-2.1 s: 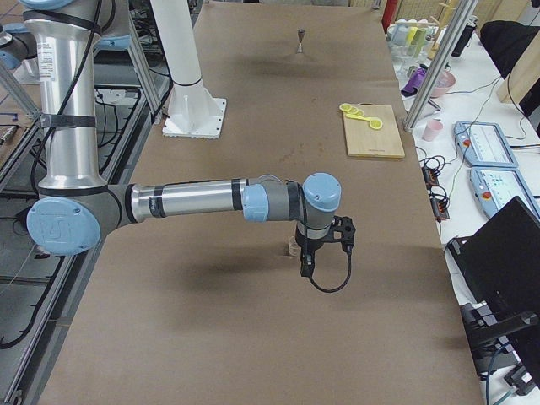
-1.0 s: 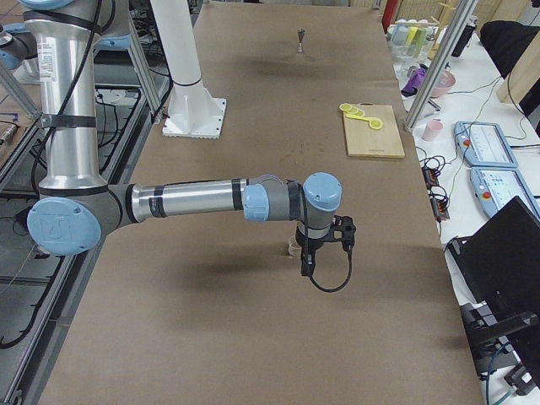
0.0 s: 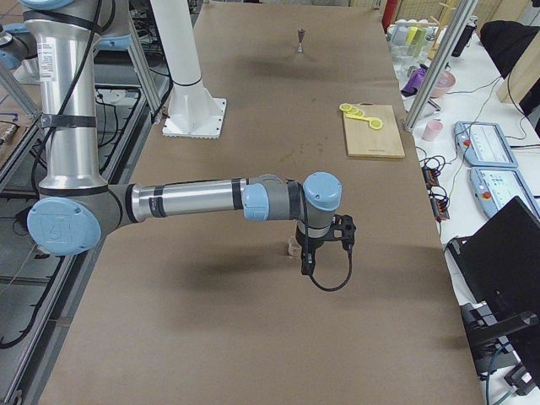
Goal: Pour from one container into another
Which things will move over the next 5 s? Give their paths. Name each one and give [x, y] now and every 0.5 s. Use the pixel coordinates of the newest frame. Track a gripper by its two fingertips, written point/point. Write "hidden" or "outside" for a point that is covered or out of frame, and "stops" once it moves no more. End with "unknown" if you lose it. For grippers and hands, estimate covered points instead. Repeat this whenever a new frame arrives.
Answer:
robot's left gripper: outside outside outside outside outside outside [323, 9]/[325, 16] [313, 14]/[315, 22] [308, 13]/[310, 21] [303, 17]/[304, 25] [296, 22]/[297, 29]
robot's right gripper: [305, 243]/[305, 271] [304, 244]/[305, 272] [306, 240]/[308, 268] [300, 245]/[306, 272] [294, 242]/[306, 267] [287, 240]/[306, 259] [283, 240]/[307, 253] [280, 252]/[304, 263] [278, 252]/[302, 262] [281, 242]/[305, 253] [280, 244]/[304, 255]

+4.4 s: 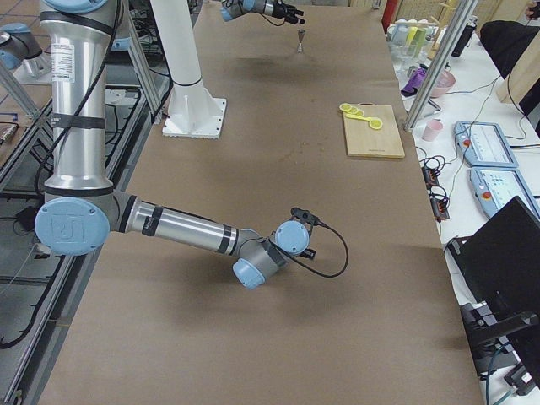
robot's left gripper: [304, 16]/[305, 24] [297, 22]/[297, 29] [296, 21]/[297, 28] [299, 20]/[300, 28] [303, 24]/[305, 31] [305, 29]/[307, 37] [305, 32]/[308, 40] [305, 35]/[308, 43] stops

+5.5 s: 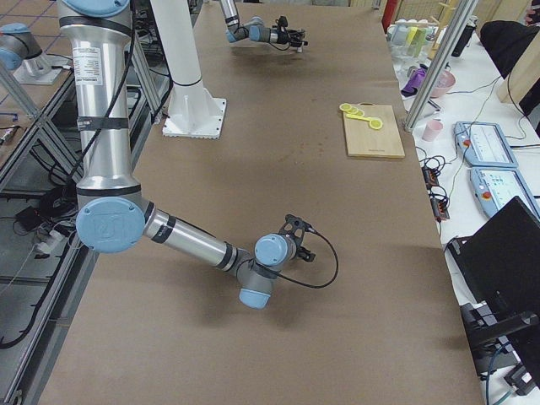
steel jigger: [300, 40] [300, 40] [300, 40] [301, 40] [302, 39] [303, 39] [303, 45] [303, 52] [304, 58] [305, 61] hidden
robot's left gripper: [305, 38]/[308, 45] [306, 41]/[308, 46] [307, 44]/[307, 46] [307, 44]/[308, 45] [308, 43]/[308, 44] [309, 42]/[310, 44] [310, 47]/[310, 48] [309, 57]/[309, 58] [311, 64]/[310, 66] [315, 71]/[313, 73] [320, 79]/[317, 81]
robot's right gripper: [287, 242]/[309, 253] [286, 242]/[308, 254] [287, 243]/[306, 253] [290, 244]/[303, 252] [292, 243]/[303, 250] [293, 237]/[305, 243] [299, 224]/[311, 230] [311, 199]/[323, 204] [315, 186]/[326, 192] [316, 170]/[327, 176] [318, 155]/[329, 160]

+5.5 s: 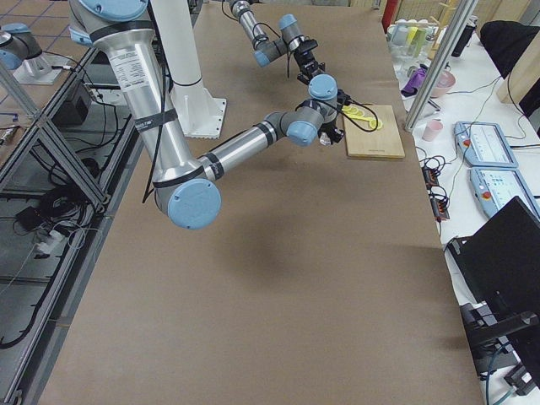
small clear glass cup: [326, 137] [323, 133] [321, 129] [318, 124] [315, 119] [313, 115] [311, 112] [309, 109] [310, 107] stops
robot's left gripper: [323, 91]/[319, 93] [325, 101]/[321, 102] [327, 109]/[322, 110] [324, 115]/[319, 116] [318, 120]/[314, 121] stops
robot's right gripper: [321, 138]/[332, 143] [320, 135]/[330, 140] [319, 131]/[329, 136] [315, 126]/[324, 132] [311, 121]/[321, 126] [307, 118]/[317, 123] [304, 116]/[314, 121] [304, 116]/[314, 120] [305, 112]/[315, 117] stops

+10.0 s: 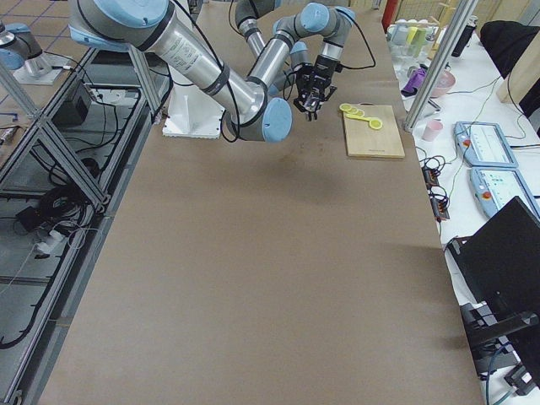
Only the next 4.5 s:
small clear glass cup: [311, 100] [311, 98] [312, 98] [313, 106] [314, 117] [313, 135] [311, 159] [309, 183] hidden hidden
steel jigger: [310, 110] [310, 110] [310, 110] hidden hidden hidden hidden [310, 78] [308, 69] [306, 58]
robot's left gripper: [316, 121]/[311, 122] [315, 121]/[310, 122] [315, 121]/[310, 122] [315, 121]/[310, 122] [315, 120]/[311, 121] [317, 115]/[312, 116] [318, 104]/[314, 105] [316, 93]/[312, 94] [316, 80]/[312, 81] [313, 66]/[310, 68]
robot's right gripper: [304, 107]/[314, 112] [303, 104]/[314, 109] [303, 105]/[314, 109] [307, 110]/[318, 114] [308, 123]/[320, 128] [306, 139]/[318, 144] [302, 162]/[314, 166] [303, 184]/[315, 189] [305, 205]/[316, 210] [306, 213]/[316, 220]

